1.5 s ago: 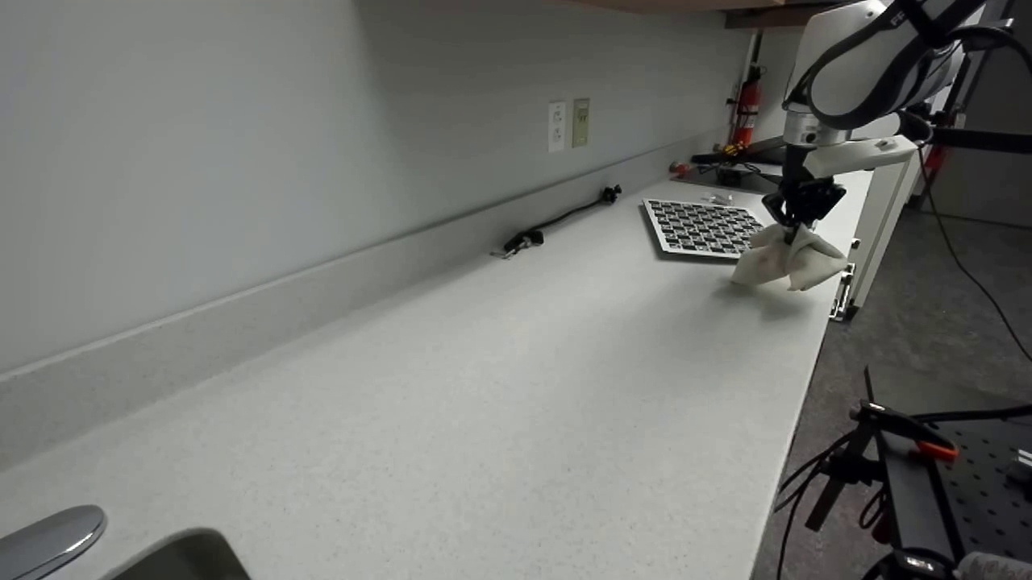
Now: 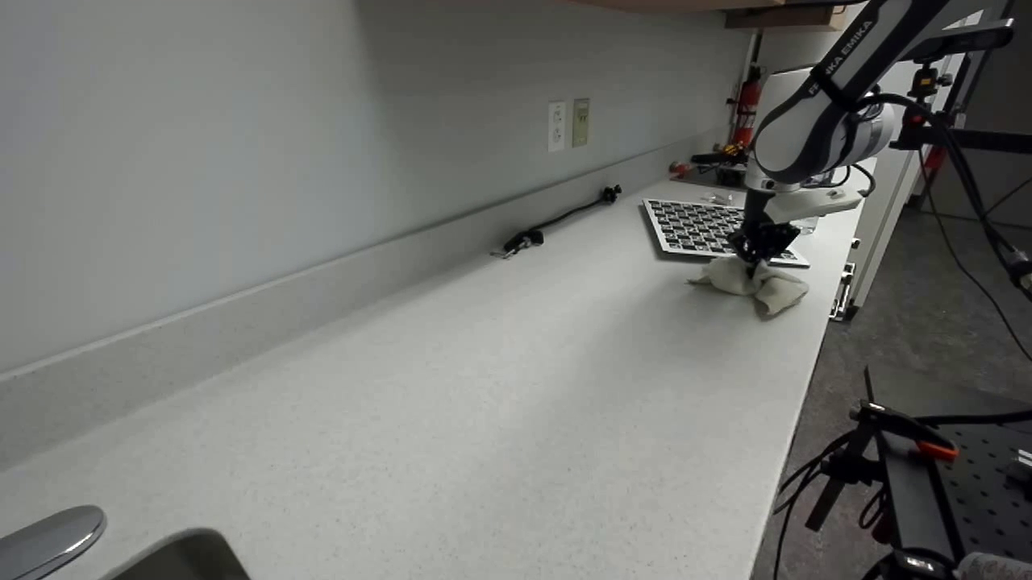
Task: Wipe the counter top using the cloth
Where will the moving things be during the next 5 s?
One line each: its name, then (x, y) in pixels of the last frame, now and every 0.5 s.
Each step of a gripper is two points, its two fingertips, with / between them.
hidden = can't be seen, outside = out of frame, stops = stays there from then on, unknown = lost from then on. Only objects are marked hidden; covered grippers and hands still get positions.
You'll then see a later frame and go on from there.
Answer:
beige cloth: (751, 285) (677, 287) (656, 282) (703, 277) (762, 276) (721, 288) (649, 283) (683, 270) (682, 278) (669, 291) (655, 304)
gripper: (758, 276)/(755, 277) (680, 279)/(676, 280) (649, 280)/(646, 281) (712, 266)/(708, 267) (768, 272)/(764, 273) (724, 282)/(721, 283) (647, 274)/(644, 275) (685, 266)/(682, 267) (754, 269)/(751, 271) (738, 278)/(735, 280) (656, 286)/(654, 288)

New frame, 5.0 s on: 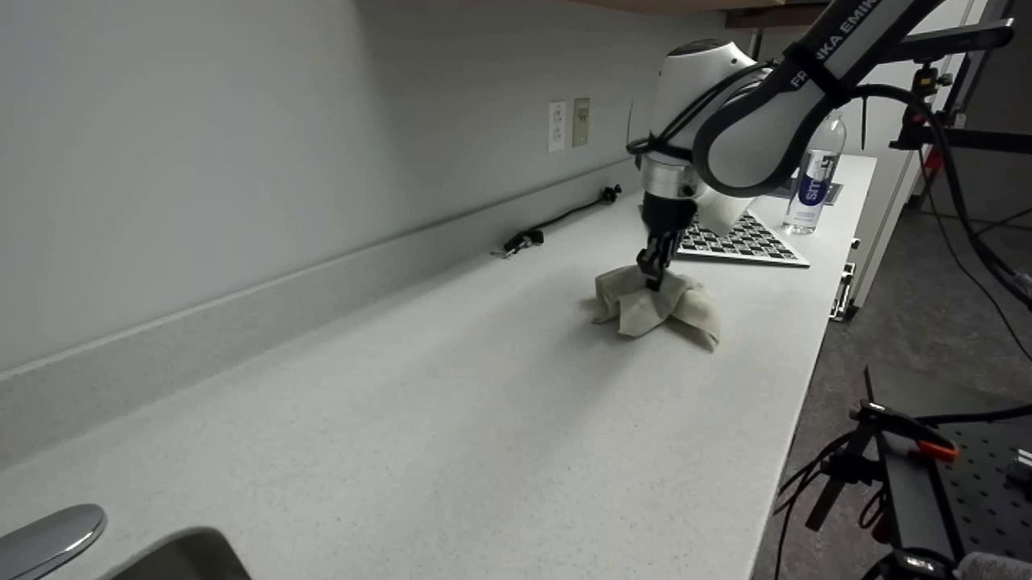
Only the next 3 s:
beige cloth: (655, 304) (642, 312) (629, 320) (618, 327) stops
gripper: (656, 286)/(654, 288) (625, 287)/(622, 290) (654, 261)/(646, 281) (702, 225)/(700, 250) (737, 189)/(748, 212) stops

